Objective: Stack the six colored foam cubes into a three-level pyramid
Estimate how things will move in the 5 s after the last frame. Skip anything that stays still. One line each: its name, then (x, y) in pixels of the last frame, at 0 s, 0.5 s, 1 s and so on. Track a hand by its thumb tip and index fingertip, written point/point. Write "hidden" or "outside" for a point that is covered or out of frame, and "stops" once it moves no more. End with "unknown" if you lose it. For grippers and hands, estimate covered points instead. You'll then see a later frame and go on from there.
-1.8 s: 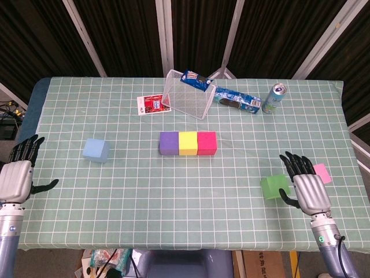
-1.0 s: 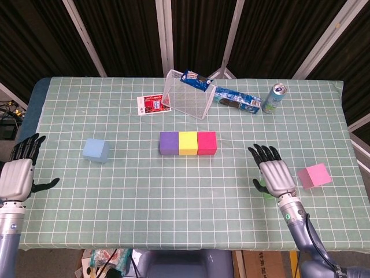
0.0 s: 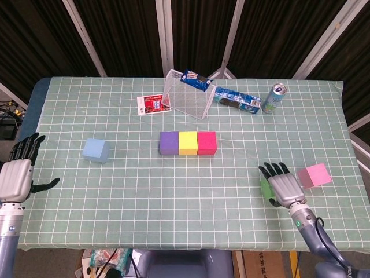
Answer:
green foam cube: (275, 186) (275, 187) (272, 188) (265, 181) (250, 163) (218, 150) (204, 139) (198, 134) (201, 135) (204, 136) (204, 136)
left robot hand: (59, 179)/(45, 136) (60, 179)/(46, 136) (60, 179)/(46, 136) (60, 178)/(45, 135) (59, 176)/(43, 133) (57, 174)/(41, 131) stops
right robot hand: (270, 200)/(259, 167) (276, 199)/(265, 167) (276, 199)/(266, 169) (268, 192)/(261, 163) (253, 175)/(246, 145) (220, 161)/(213, 130) (204, 149)/(203, 117) (198, 144)/(196, 113) (201, 144)/(197, 114) stops

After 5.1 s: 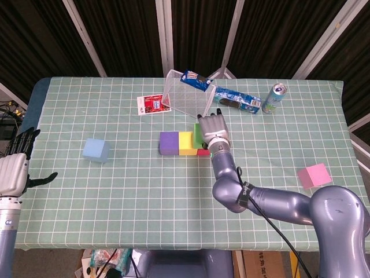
left robot hand: (57, 173)/(40, 130) (57, 173)/(39, 130) (56, 173)/(39, 130) (55, 173)/(38, 130) (55, 173)/(38, 130) (55, 173)/(38, 130) (55, 174)/(38, 131) (58, 175)/(42, 132) (62, 172)/(47, 130) (71, 167)/(63, 126) (94, 163)/(95, 126)
right robot hand: (203, 145)/(198, 115) (201, 145)/(197, 116) (201, 145)/(196, 116) (200, 146)/(196, 116) (200, 147)/(195, 116) (200, 149)/(193, 117) (205, 149)/(199, 114) (245, 157)/(244, 120) (273, 173)/(277, 135) stops

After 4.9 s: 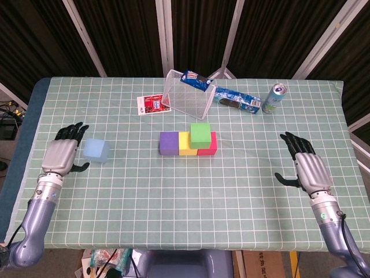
left robot hand: (88, 163)/(88, 126) (114, 161)/(122, 129) (124, 164)/(135, 135) (133, 167)/(143, 139) (138, 168)/(149, 140) (144, 169)/(155, 141) (147, 170)/(158, 142) (149, 170)/(159, 142) (145, 168)/(155, 140) (137, 165)/(146, 130) (106, 159)/(111, 120)

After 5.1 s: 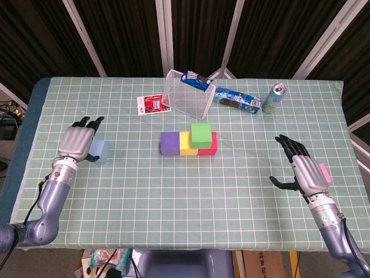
light blue foam cube: (96, 150) (96, 150) (96, 150) (96, 150) (96, 151) (100, 151) (114, 146) (128, 144) (132, 144) stops
left robot hand: (98, 158)/(103, 118) (89, 159)/(99, 122) (91, 164)/(102, 129) (97, 163)/(108, 129) (95, 162)/(105, 128) (99, 159)/(106, 126) (114, 154)/(119, 120) (129, 152)/(133, 119) (129, 154)/(135, 120) (127, 151)/(136, 118) (128, 152)/(138, 119)

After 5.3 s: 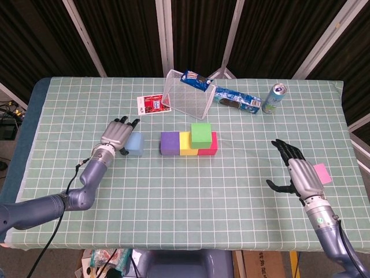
light blue foam cube: (132, 144) (134, 145) (139, 136) (161, 136) (168, 136) (174, 137) (177, 136) (180, 136) stops
left robot hand: (128, 152)/(139, 120) (132, 153)/(141, 122) (135, 145)/(145, 110) (157, 145)/(167, 108) (166, 145)/(175, 110) (172, 145)/(181, 110) (175, 145)/(184, 110) (177, 144)/(187, 109) stops

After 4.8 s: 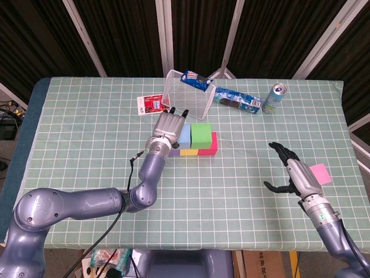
left robot hand: (179, 145)/(187, 110) (179, 145)/(187, 110) (179, 144)/(187, 111) (175, 147)/(185, 111) (168, 149)/(177, 110) (130, 155)/(132, 112) (96, 171)/(90, 126) (85, 174)/(76, 127) stops
right robot hand: (264, 182)/(269, 144) (264, 183)/(268, 144) (264, 183)/(268, 145) (263, 183)/(267, 145) (264, 185)/(268, 146) (268, 185)/(270, 147) (281, 187)/(283, 150) (300, 185)/(301, 150) (316, 189)/(316, 156) (319, 192)/(320, 160) (311, 184)/(312, 152)

